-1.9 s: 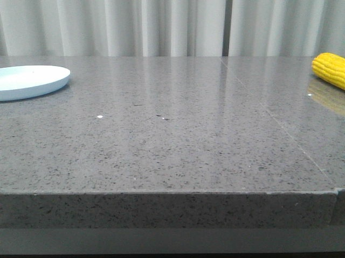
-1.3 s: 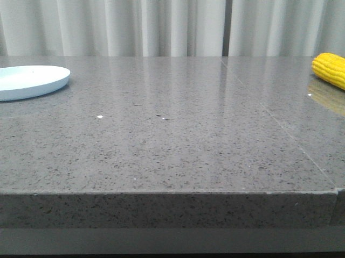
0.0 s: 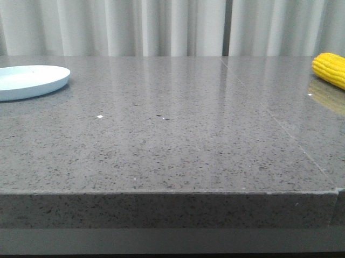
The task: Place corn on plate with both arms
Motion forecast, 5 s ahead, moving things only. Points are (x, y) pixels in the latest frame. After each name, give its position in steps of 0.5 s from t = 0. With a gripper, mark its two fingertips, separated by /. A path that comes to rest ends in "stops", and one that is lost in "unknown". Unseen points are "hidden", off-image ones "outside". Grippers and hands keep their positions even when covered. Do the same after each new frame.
light blue plate: (13, 83) (13, 83) (13, 83) (13, 83) (13, 83) (13, 83) (13, 83) (16, 82) (35, 44) (103, 38) (148, 70)
robot's left gripper: outside outside outside outside outside outside outside outside outside outside (106, 28)/(106, 28)

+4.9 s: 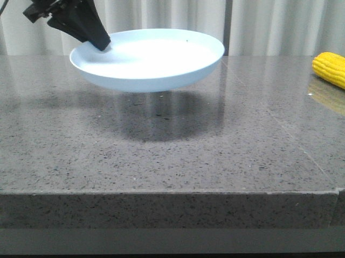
light blue plate: (147, 60) (151, 100) (152, 105) (152, 108) stops
yellow corn cob: (341, 72) (341, 72) (341, 72) (341, 72) (341, 72) (341, 72) (341, 72) (341, 72) (341, 72) (341, 71) (328, 65)
robot's left gripper: (103, 23)/(104, 23) (112, 63)/(112, 62) (97, 62)/(117, 57) outside outside outside stops
robot's right gripper: outside outside outside outside outside outside outside outside outside (323, 76)/outside (331, 69)/outside

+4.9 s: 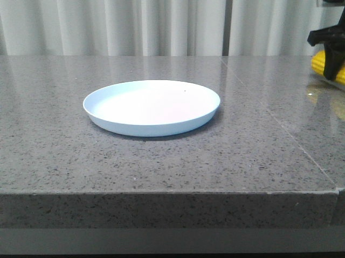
yellow corn cob: (340, 69) (254, 46) (169, 24) (159, 80) (158, 89) stops
robot's right gripper: (331, 76)/outside outside (153, 32)/(178, 37) (144, 86)/(176, 89) (173, 0)/(212, 7) outside outside outside outside stops

